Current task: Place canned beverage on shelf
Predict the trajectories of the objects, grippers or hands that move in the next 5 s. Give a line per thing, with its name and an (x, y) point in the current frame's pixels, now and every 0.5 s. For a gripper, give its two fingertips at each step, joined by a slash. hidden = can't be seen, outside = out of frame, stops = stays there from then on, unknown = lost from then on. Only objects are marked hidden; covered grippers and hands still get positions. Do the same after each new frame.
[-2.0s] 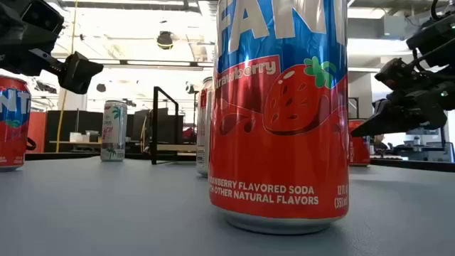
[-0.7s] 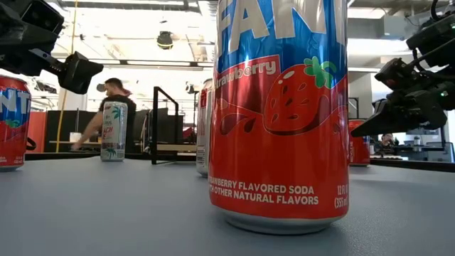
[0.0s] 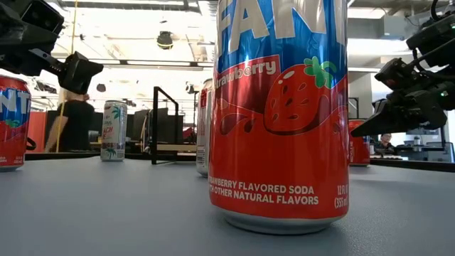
robot's left gripper: (99, 68)/(55, 40) (99, 68)/(55, 40) (103, 70)/(67, 36) (120, 66)/(110, 45) (121, 33)/(103, 3) (159, 7)/outside (223, 2)/outside (255, 35)/(271, 16) (248, 49)/(261, 41) (176, 38)/(190, 34) (149, 62)/(166, 64)
robot's right gripper: (353, 135)/(353, 135) (353, 135)/(353, 135) (353, 135)/(353, 135) (333, 85)/(333, 85) outside (314, 4)/(309, 6) (356, 7)/(342, 12) (379, 6)/(363, 11) outside outside (362, 20)/(348, 19)

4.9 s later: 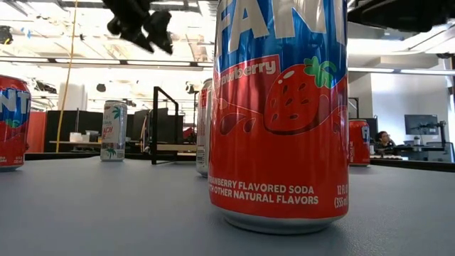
robot's left gripper: (156, 50)/(172, 53) (128, 83)/(147, 84) (122, 97)/(139, 102) (125, 100)/(136, 102) (123, 99)/(132, 103) (117, 100)/(127, 104) (114, 110)/(124, 114) (114, 116)/(123, 119) (105, 112)/(117, 113) (104, 115)/(119, 116) (104, 115)/(121, 117)
robot's right gripper: (362, 16)/(349, 16) (327, 53)/(319, 49) (317, 57)/(311, 54) (316, 52)/(310, 49) (318, 55)/(312, 52) (318, 55)/(312, 52) (320, 54)/(313, 52) stops

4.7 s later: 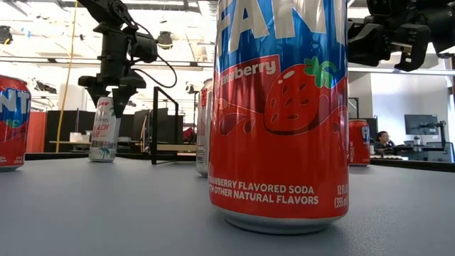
robot's left gripper: (104, 115)/(119, 117) (105, 115)/(120, 117) (120, 112)/(130, 114) (126, 92)/(131, 94) (110, 69)/(108, 71) (116, 80)/(110, 84) (115, 96)/(108, 100) (103, 100)/(106, 104) (110, 104)/(114, 106) (100, 103)/(110, 105) (103, 104)/(111, 105)

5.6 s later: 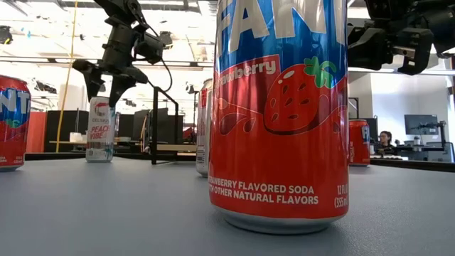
white Celsius Peach Vibe can: (101, 129) (101, 129) (101, 129) (101, 129) (101, 129) (100, 126) (106, 118) (136, 99) (167, 79) (184, 81) (192, 98)
robot's left gripper: (94, 103)/(111, 106) (96, 103)/(109, 106) (102, 102)/(108, 103) (107, 102)/(109, 104) (102, 109)/(98, 111) (105, 110)/(102, 112) (101, 95)/(100, 97) (132, 61)/(135, 67) (167, 48)/(170, 55) (182, 71)/(183, 76) (186, 92)/(186, 93)

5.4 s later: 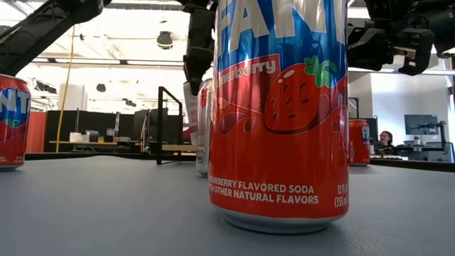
robot's left gripper: (192, 97)/(193, 96) (194, 95)/(195, 93) (194, 95)/(196, 93) (194, 95)/(196, 94) (197, 93)/(198, 95) (198, 91)/(200, 96) (198, 96)/(199, 102) (195, 96)/(195, 101) (198, 96)/(197, 101) (212, 88)/(212, 92) (200, 81)/(199, 85)
robot's right gripper: (325, 60)/(317, 58) (325, 60)/(317, 58) (325, 60)/(317, 58) (325, 60)/(317, 58) (325, 60)/(317, 58) (325, 60)/(317, 58) (325, 60)/(317, 58) (325, 60)/(317, 58) (325, 60)/(317, 58) (323, 54)/(315, 52) (312, 55)/(305, 52)

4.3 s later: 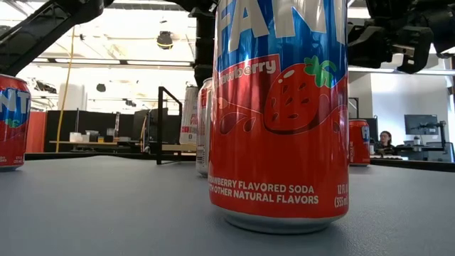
robot's left gripper: (205, 95)/(205, 100) (211, 79)/(212, 84) (199, 83)/(198, 84) (198, 85)/(198, 85) (195, 93)/(195, 93) (192, 105)/(192, 105) (201, 105)/(201, 105) (188, 106)/(188, 106) (188, 108)/(188, 108) (191, 109)/(191, 109) (193, 110)/(193, 110)
robot's right gripper: (324, 57)/(317, 55) (317, 49)/(310, 47) (310, 54)/(304, 52) (310, 56)/(304, 53) stops

